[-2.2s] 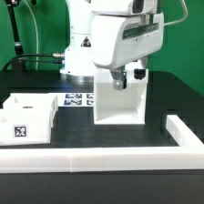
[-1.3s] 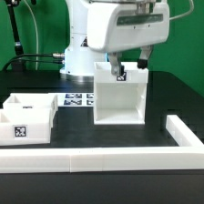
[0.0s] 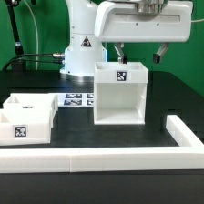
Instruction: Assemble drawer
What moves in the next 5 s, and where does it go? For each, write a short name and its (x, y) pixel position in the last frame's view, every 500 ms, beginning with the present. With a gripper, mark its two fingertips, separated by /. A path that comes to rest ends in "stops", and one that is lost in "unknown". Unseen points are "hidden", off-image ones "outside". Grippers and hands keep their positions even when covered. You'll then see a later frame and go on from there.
white drawer housing: (120, 93) (120, 93) (120, 93) (120, 93) (121, 96) (121, 100) (123, 106) (127, 113) (122, 114) (120, 113) (129, 110)
gripper: (126, 63)/(154, 63) (127, 66)/(155, 65) (128, 72)/(157, 71) (138, 72)/(147, 72) (142, 72)/(143, 72) (143, 73)/(145, 73) (148, 81)/(149, 81) (155, 88)/(157, 87) (155, 88)/(157, 88) (151, 90)/(153, 89) (154, 92)/(157, 92)

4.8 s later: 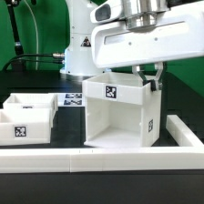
white drawer housing: (122, 111) (140, 110) (150, 110) (155, 112) (160, 114) (162, 115) stops
gripper: (151, 90)/(153, 90) (158, 91)/(160, 91) (158, 92)/(159, 92) (158, 92)/(159, 92) (166, 98)/(167, 99) (166, 100)/(169, 101) (163, 99)/(174, 101) (141, 81)/(159, 78) (129, 80)/(153, 75) (84, 80)/(120, 75) (75, 83)/(114, 79)

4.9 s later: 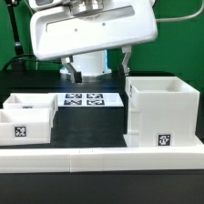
larger white drawer with knob: (23, 126) (23, 126) (23, 126) (23, 126) (23, 126) (23, 126) (23, 126) (23, 126) (22, 125) (34, 113) (43, 118)
gripper: (80, 81)/(119, 76) (58, 94)/(94, 94) (43, 102)/(78, 103) (36, 106)/(70, 106) (42, 116)/(75, 115) (32, 123)/(65, 122) (34, 126)/(56, 126) (47, 126)/(49, 126) (47, 126)/(49, 126) (60, 113)/(62, 113) (62, 116)/(64, 115)

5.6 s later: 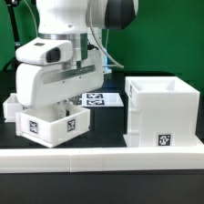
larger white drawer with knob: (53, 124) (65, 125) (75, 126) (81, 129) (91, 130) (94, 132) (100, 133) (104, 133) (107, 132) (111, 133) (112, 133)
gripper: (65, 118)/(67, 118) (67, 119)/(68, 118) (70, 119)/(70, 118) (75, 122)/(75, 121) (86, 123)/(86, 122) (88, 126)/(88, 125) (91, 127)/(92, 126) (95, 127)/(95, 126) (97, 126)/(97, 126) (102, 128)/(102, 127) (103, 128)/(103, 128)

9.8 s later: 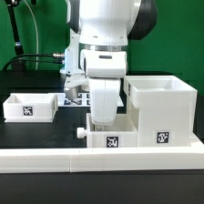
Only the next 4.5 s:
larger white drawer with knob: (111, 135) (111, 135) (112, 135) (116, 135) (117, 135) stops
gripper: (98, 130)/(98, 129) (98, 130)/(98, 129) (98, 130)/(97, 129) (105, 130)/(105, 129) (104, 130)/(104, 129) (105, 121)/(104, 111) (79, 113)/(79, 101) (71, 122)/(70, 109) (62, 130)/(62, 115) (77, 136)/(78, 120)

